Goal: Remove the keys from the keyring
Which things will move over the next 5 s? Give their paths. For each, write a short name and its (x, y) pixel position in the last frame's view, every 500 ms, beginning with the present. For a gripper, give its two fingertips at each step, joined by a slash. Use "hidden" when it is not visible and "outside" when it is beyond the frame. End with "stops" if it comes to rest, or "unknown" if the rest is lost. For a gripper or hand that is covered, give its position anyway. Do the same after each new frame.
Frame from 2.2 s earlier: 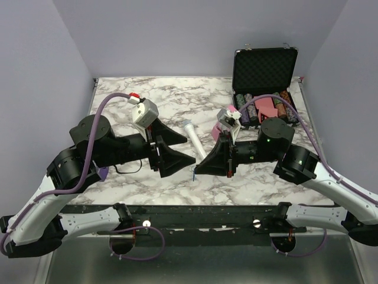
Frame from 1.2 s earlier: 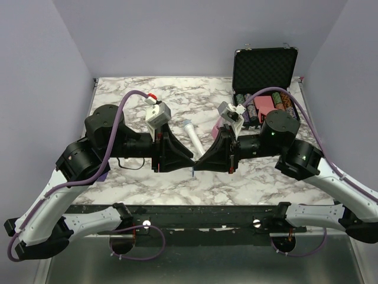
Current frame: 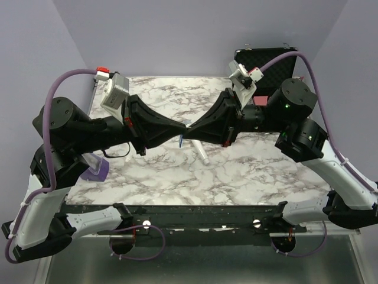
blue key: (181, 140) (179, 132) (176, 125) (174, 120) (175, 125) (181, 142) (186, 163) (189, 166) (188, 165) (186, 165) (184, 164)
small metal keyring: (184, 132) (183, 125) (181, 118) (179, 112) (179, 116) (182, 133) (186, 156) (190, 159) (189, 158) stops
robot's left gripper: (188, 128)/(188, 128) (187, 117)/(187, 117) (189, 109)/(189, 109) (184, 101)/(184, 101) (178, 97)/(186, 107) (157, 105)/(167, 125) (175, 138)/(179, 156) (179, 148)/(180, 161) (183, 145)/(183, 154) (185, 149)/(185, 155) (189, 153)/(189, 154)
robot's right gripper: (182, 133)/(182, 133) (180, 124)/(180, 124) (181, 117)/(181, 117) (178, 111)/(178, 111) (177, 115)/(177, 115) (181, 134)/(181, 134) (187, 158)/(187, 158) (191, 161)/(191, 161) (189, 160)/(189, 160) (187, 159)/(187, 159) (185, 159)/(185, 159)

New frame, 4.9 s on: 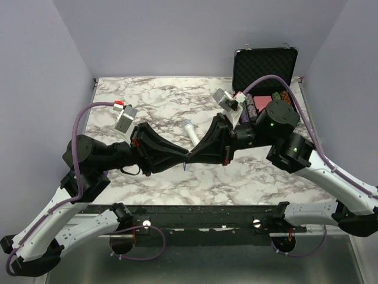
blue key: (184, 164) (184, 164) (182, 160) (183, 157) (184, 159) (182, 160) (182, 156) (180, 159) (182, 147) (177, 148) (176, 147)
small metal keyring: (187, 158) (186, 157) (186, 152) (185, 150) (185, 151) (184, 151) (183, 149) (182, 150) (181, 145) (178, 140) (177, 137)
robot's left gripper: (190, 152)/(190, 155) (188, 153)/(188, 153) (188, 146)/(188, 146) (187, 145)/(187, 145) (186, 145)/(186, 145) (185, 146)/(185, 146) (184, 145)/(184, 145) (183, 145)/(183, 145) (151, 130)/(157, 145) (169, 129)/(171, 139) (173, 132)/(174, 140)
robot's right gripper: (185, 159)/(185, 159) (185, 159)/(185, 159) (186, 164)/(183, 157) (185, 155)/(184, 149) (184, 151)/(184, 146) (185, 150)/(184, 145) (184, 149)/(183, 146) (183, 147)/(183, 147) (185, 143)/(185, 143) (180, 137)/(180, 137) (180, 136)/(180, 136)

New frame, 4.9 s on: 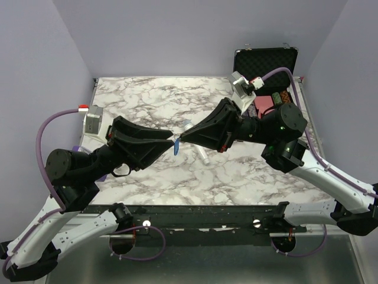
blue key: (177, 147) (175, 147) (176, 138) (178, 141) hidden hidden (181, 161) (175, 161) (175, 154) (172, 154) (173, 148)
small metal keyring: (177, 137) (177, 138) (177, 138) (179, 141) (181, 153) (184, 163) (180, 158) (176, 151) (174, 149) stops
robot's left gripper: (172, 132)/(173, 139) (174, 132)/(175, 138) (176, 135)/(176, 135) (178, 138)/(178, 138) (182, 152)/(182, 152) (186, 163)/(186, 163) (171, 143)/(176, 171) (165, 141)/(169, 155) (165, 133)/(166, 144) (167, 135)/(168, 143) (171, 139)/(172, 143)
robot's right gripper: (181, 136)/(181, 136) (179, 137)/(179, 137) (179, 136)/(179, 136) (181, 139)/(181, 139) (183, 150)/(183, 150) (186, 161)/(186, 161) (184, 157)/(184, 157) (180, 149)/(180, 149) (177, 148)/(177, 148) stops

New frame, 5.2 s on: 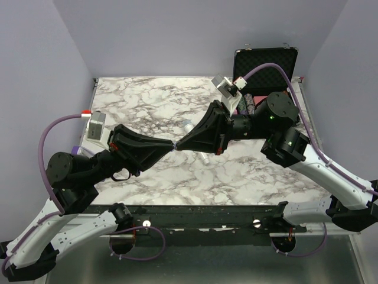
blue key: (174, 146) (174, 146) (174, 147) (173, 151) (172, 153) (173, 150) (176, 159) (179, 172) (180, 175) (177, 166) (174, 156)
small metal keyring: (175, 146) (174, 146) (174, 146) (173, 146) (173, 145) (174, 145) (178, 155) (182, 166) (183, 170) (180, 163) (177, 152)
robot's left gripper: (173, 141)/(173, 143) (174, 142)/(174, 144) (173, 141)/(174, 146) (172, 138)/(173, 147) (171, 142)/(171, 142) (173, 143)/(173, 143) (178, 151)/(178, 151) (183, 166)/(183, 166) (184, 170)/(184, 170) (179, 154)/(182, 169) (147, 131)/(155, 149)
robot's right gripper: (177, 145)/(177, 145) (177, 144)/(177, 144) (177, 144)/(177, 144) (176, 144)/(176, 144) (175, 144)/(175, 144) (175, 144)/(175, 144) (179, 150)/(179, 150) (183, 164)/(183, 164) (184, 168)/(184, 168) (182, 165)/(182, 165) (179, 154)/(179, 154)

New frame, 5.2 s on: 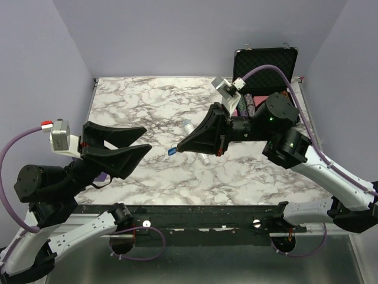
blue key: (172, 151) (167, 148) (168, 146) (164, 137) (170, 147) (171, 142) (172, 144) (173, 150) (176, 160) (177, 164) (173, 156)
small metal keyring: (175, 147) (169, 141) (169, 139) (171, 139) (169, 138) (170, 138) (171, 138) (174, 143) (177, 153) (178, 157) (172, 153)
robot's left gripper: (145, 128)/(150, 143) (154, 122)/(155, 135) (163, 124)/(165, 135) (172, 127)/(172, 135) (166, 128)/(167, 134) (167, 129)/(167, 133) (170, 132)/(170, 132) (173, 142)/(173, 142) (178, 153)/(178, 153) (180, 157)/(180, 158) (179, 142)/(182, 166)
robot's right gripper: (178, 146)/(178, 146) (173, 139)/(173, 139) (173, 137)/(173, 137) (173, 136)/(173, 136) (173, 137)/(173, 137) (173, 137)/(173, 137) (172, 136)/(172, 136) (174, 141)/(174, 141) (177, 152)/(177, 152) (179, 157)/(179, 157) (176, 153)/(176, 153)

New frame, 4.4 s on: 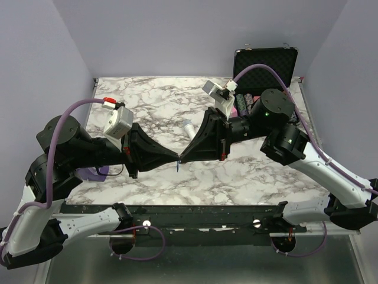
blue key: (178, 166) (174, 158) (172, 157) (171, 153) (169, 145) hidden (165, 150) (165, 151) (164, 154) (166, 161) (169, 167)
small metal keyring: (179, 158) (174, 154) (172, 151) (170, 146) (168, 141) (169, 141) (170, 141) (171, 143) (173, 147) (176, 156) (179, 162)
robot's left gripper: (180, 157)/(180, 157) (181, 146)/(182, 166) (161, 129)/(168, 154) (157, 133)/(160, 153) (160, 136)/(159, 152) (167, 135)/(166, 146) (168, 139)/(168, 139) (169, 138)/(169, 138) (174, 145)/(174, 145) (177, 155)/(177, 155) (182, 163)/(182, 163)
robot's right gripper: (179, 157)/(179, 157) (177, 154)/(177, 154) (175, 153)/(175, 153) (174, 147)/(174, 147) (171, 140)/(171, 140) (170, 139)/(170, 139) (170, 139)/(170, 139) (171, 140)/(171, 140) (173, 145)/(173, 145) (176, 154)/(176, 154) (179, 162)/(179, 162)

